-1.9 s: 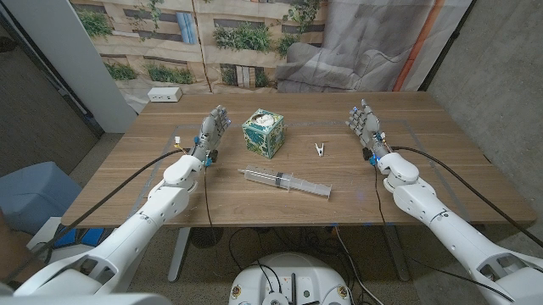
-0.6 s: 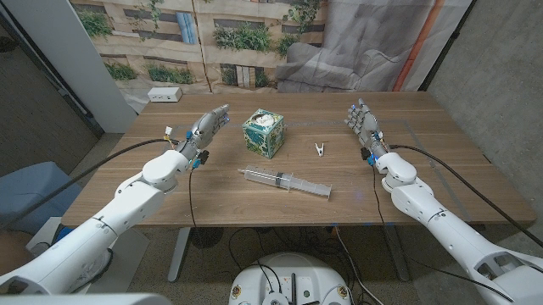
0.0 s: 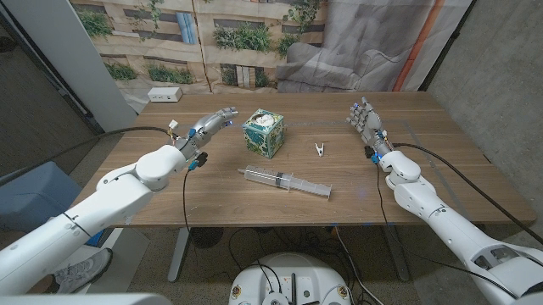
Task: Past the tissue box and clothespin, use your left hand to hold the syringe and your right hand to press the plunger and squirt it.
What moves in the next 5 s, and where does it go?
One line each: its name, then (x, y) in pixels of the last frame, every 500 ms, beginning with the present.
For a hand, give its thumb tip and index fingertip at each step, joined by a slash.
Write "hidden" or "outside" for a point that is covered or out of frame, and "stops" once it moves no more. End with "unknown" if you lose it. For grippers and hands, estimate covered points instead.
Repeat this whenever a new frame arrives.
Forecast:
left robot hand: (237, 113)/(234, 108) (246, 120)/(240, 111) (254, 130)/(253, 114) (260, 140)/(262, 119) (263, 152)/(266, 131) (262, 167)/(268, 142) (258, 176)/(270, 148) (258, 182)/(273, 153) (260, 188)/(276, 160) (262, 191)/(278, 166) (263, 193)/(279, 170)
right robot hand: (364, 97)/(355, 105) (364, 97)/(355, 104) (364, 100)/(355, 106) (364, 102)/(355, 108) (363, 104)/(354, 110) (364, 106)/(355, 111) (365, 107)/(356, 112) (365, 108)/(357, 113) stops

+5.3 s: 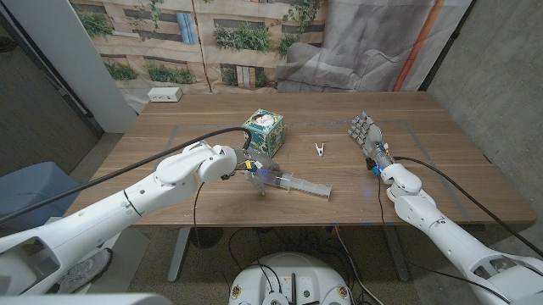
large clear plastic syringe: (286, 181) (286, 181) (287, 182) (287, 182) (288, 183) (288, 180) (288, 178) (290, 171) (293, 164) (295, 156) (298, 149)
left robot hand: (264, 194)/(279, 172) (265, 192)/(279, 173) (266, 191)/(279, 174) (268, 190)/(279, 175) (269, 189)/(279, 175) (269, 185)/(279, 173) (269, 181)/(279, 170) (271, 175)/(280, 163) (274, 169)/(281, 156) (277, 164)/(283, 150) (280, 160)/(285, 144)
right robot hand: (364, 113)/(356, 118) (365, 113)/(358, 118) (366, 114)/(358, 119) (366, 115)/(359, 120) (367, 115)/(360, 120) (367, 114)/(360, 119) (367, 113)/(360, 118) (367, 111)/(360, 116) (367, 110)/(360, 115) (366, 110)/(362, 111) (365, 110)/(365, 107)

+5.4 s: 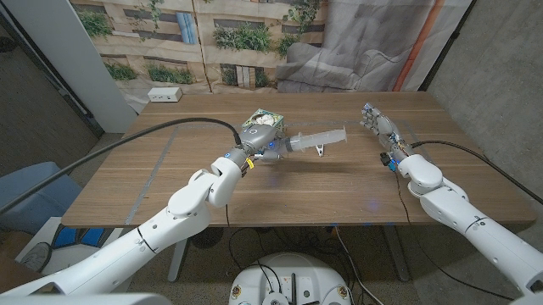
left robot hand: (283, 157)/(287, 140) (287, 156)/(288, 137) (291, 159)/(288, 138) (294, 164)/(290, 142) (296, 166)/(292, 145) stops
right robot hand: (365, 110)/(367, 104) (371, 111)/(372, 105) (384, 113)/(383, 105) (385, 113)/(389, 106) (386, 117)/(390, 106) (379, 123)/(386, 106) (371, 129)/(378, 108) (362, 133)/(366, 111) (353, 136)/(355, 114) (348, 141)/(346, 117) (346, 142)/(345, 117)

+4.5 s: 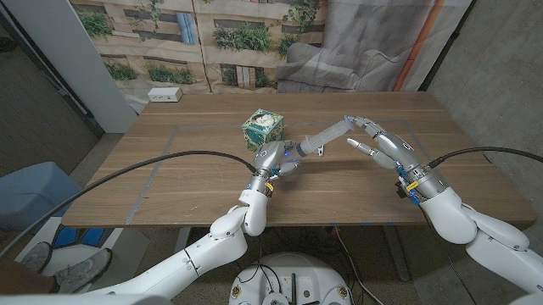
large clear plastic syringe: (308, 147) (308, 147) (307, 146) (307, 146) (306, 147) (306, 146) (303, 146) (300, 147) (299, 148) stops
right robot hand: (348, 141)/(346, 117) (346, 142)/(345, 117) (344, 143)/(344, 116) (343, 143)/(341, 117) (341, 143)/(338, 118) (340, 143)/(336, 119) (337, 145)/(332, 122) (332, 147)/(327, 123) (328, 148)/(323, 127) (325, 150)/(321, 130) (322, 150)/(318, 130)

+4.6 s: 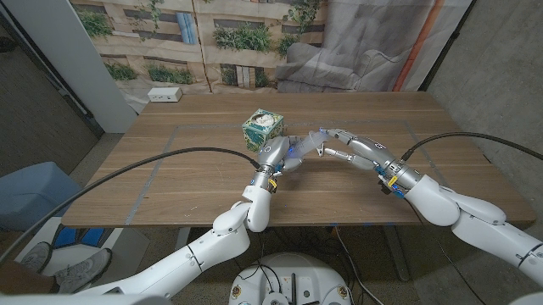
large clear plastic syringe: (297, 150) (296, 150) (295, 150) (296, 149) (296, 149) (294, 148) (291, 147) (286, 148) (281, 152) (277, 157) (274, 162)
left robot hand: (302, 158)/(300, 137) (302, 159)/(300, 137) (302, 159)/(300, 137) (302, 159)/(300, 137) (301, 158)/(298, 137) (298, 158)/(296, 136) (294, 158)/(292, 135) (287, 159)/(288, 136) (281, 163)/(283, 141) (275, 168)/(279, 147) (270, 173)/(277, 152)
right robot hand: (324, 150)/(320, 130) (322, 150)/(318, 130) (319, 150)/(315, 130) (322, 147)/(316, 130) (328, 140)/(322, 124) (335, 129)/(330, 114) (342, 116)/(338, 103) (353, 102)/(351, 92) (365, 94)/(363, 84) (365, 100)/(367, 85) (363, 105)/(369, 90)

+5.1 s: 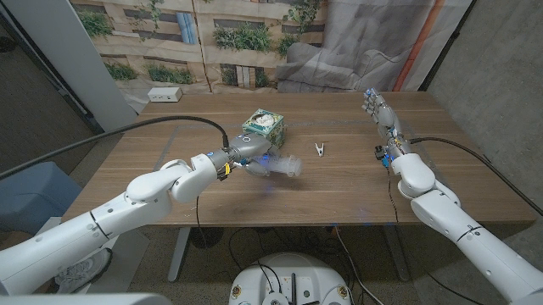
large clear plastic syringe: (273, 164) (271, 166) (269, 172) stops
left robot hand: (269, 175)/(277, 153) (265, 176)/(276, 156) (263, 181)/(275, 162) (262, 185)/(274, 166) (261, 186)/(274, 168) (263, 185)/(275, 167) (266, 184)/(277, 166) (266, 187)/(279, 166) (267, 187)/(279, 164) (267, 184)/(277, 159) (264, 175)/(272, 151)
right robot hand: (363, 106)/(369, 91) (373, 96)/(367, 101) (373, 102)/(365, 108) (371, 105)/(363, 112) (370, 107)/(362, 114) (370, 109)/(362, 116) stops

